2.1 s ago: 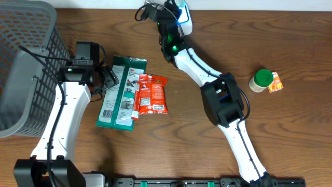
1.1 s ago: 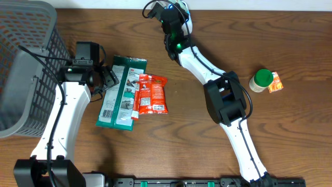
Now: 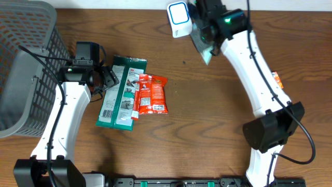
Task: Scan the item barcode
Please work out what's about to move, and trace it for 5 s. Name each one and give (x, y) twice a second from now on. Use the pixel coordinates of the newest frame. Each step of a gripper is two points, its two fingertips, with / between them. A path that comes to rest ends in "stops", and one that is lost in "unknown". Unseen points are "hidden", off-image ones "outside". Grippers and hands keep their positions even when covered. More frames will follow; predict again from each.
mint green packet: (202, 46) (219, 70) (222, 76) (221, 78) (222, 80) (230, 82) (236, 83) stops
robot's right gripper: (204, 38)/(204, 38) (222, 67)/(222, 67) (225, 80)/(231, 80) (209, 71)/(218, 71) (200, 77)/(209, 76) (213, 78)/(223, 77) (212, 79)/(224, 77) (190, 85)/(211, 82) (167, 91)/(187, 86) (157, 95)/(175, 89) (156, 94)/(174, 88)

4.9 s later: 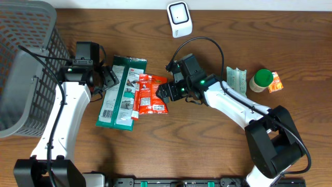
red snack pouch: (153, 94) (153, 94) (153, 94) (153, 94) (155, 93) (159, 92) (160, 92) (161, 92) (162, 93) stops
robot's left gripper: (91, 90)/(111, 79) (89, 88)/(112, 76) (121, 93)/(122, 93) (138, 96)/(139, 96) (144, 100)/(145, 100) (148, 96)/(149, 96) (154, 78)/(155, 78) (164, 87)/(165, 87) (167, 82)/(168, 82) (172, 95)/(173, 95) (175, 82)/(176, 82)
robot's right gripper: (156, 94)/(174, 88) (154, 95)/(173, 89) (159, 92)/(177, 87) (167, 89)/(183, 87) (164, 93)/(177, 92) (161, 93)/(172, 91) (177, 86)/(189, 88) (185, 83)/(201, 84) stops

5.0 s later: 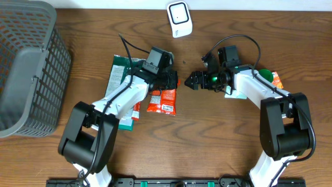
red snack pouch: (163, 95) (164, 94) (165, 94) (165, 94) (165, 94) (165, 93) (165, 93) (164, 92) (165, 92) (173, 81) (180, 63)
robot's left gripper: (175, 82)/(176, 82) (176, 83)/(177, 83) (171, 75)/(172, 75) (155, 99)/(157, 99) (150, 103)/(151, 103) (154, 92)/(155, 92) (155, 93)/(156, 93) (155, 93)/(156, 93) (154, 88)/(157, 88) (130, 86)/(140, 84) (107, 83)/(120, 77)
robot's right gripper: (186, 83)/(202, 84) (188, 82)/(205, 84) (188, 82)/(205, 84) (188, 83)/(205, 84) (185, 85)/(201, 86) (176, 91)/(193, 92) (169, 92)/(182, 94) (165, 94)/(170, 95) (168, 94)/(168, 94) (174, 85)/(176, 84) (181, 83)/(183, 82)

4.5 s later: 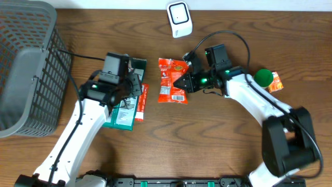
red snack pouch: (173, 81) (180, 63) (186, 45) (193, 27) hidden hidden (165, 4) (168, 4) (176, 4) stops
robot's left gripper: (130, 86)/(140, 84) (107, 83)/(120, 77) (87, 87)/(106, 79) stops
robot's right gripper: (174, 85)/(176, 84) (181, 83)/(183, 82) (181, 81)/(182, 80) (194, 28)/(196, 27) outside outside (165, 3)/(166, 2) (172, 7)/(173, 6) (175, 0)/outside (175, 6)/(177, 5) (177, 2)/(178, 1)

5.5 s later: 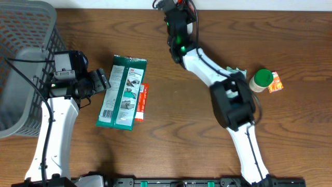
mint green packet: (236, 83) (236, 83) (236, 83) (236, 83) (236, 83) (236, 83) (236, 83) hidden (236, 83) (243, 82) (248, 81)
red snack pouch: (181, 2) (201, 36) (208, 74) (211, 84) (214, 88) (214, 89) (214, 89) (214, 89) (214, 89) (224, 88) (230, 88)
white jar with green lid: (261, 81) hidden (261, 81) hidden hidden (261, 81) (261, 81) (261, 81) (261, 81) (264, 80) (268, 79)
robot's right gripper: outside (201, 40)/(203, 39) (209, 80)/(210, 80) (214, 90)/(218, 89) (213, 84)/(229, 82) (217, 80)/(221, 79) (216, 86)/(221, 85) (192, 82)/(198, 81) (196, 90)/(202, 89) (207, 90)/(214, 89) (215, 90)/(222, 89)

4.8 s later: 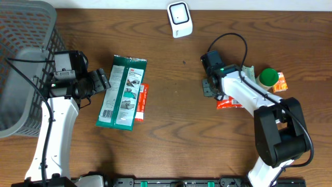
thin red stick sachet: (142, 102) (142, 102) (142, 102) (142, 102) hidden hidden (176, 96) stops
robot's right gripper: (212, 90)/(219, 89) (207, 91)/(217, 90) (159, 93)/(168, 92) (136, 98)/(146, 96) (139, 104)/(147, 103) (149, 104)/(155, 102) (171, 98)/(175, 97) (183, 95)/(188, 93) (186, 96)/(191, 94) (181, 99)/(185, 98) (181, 101)/(185, 99)

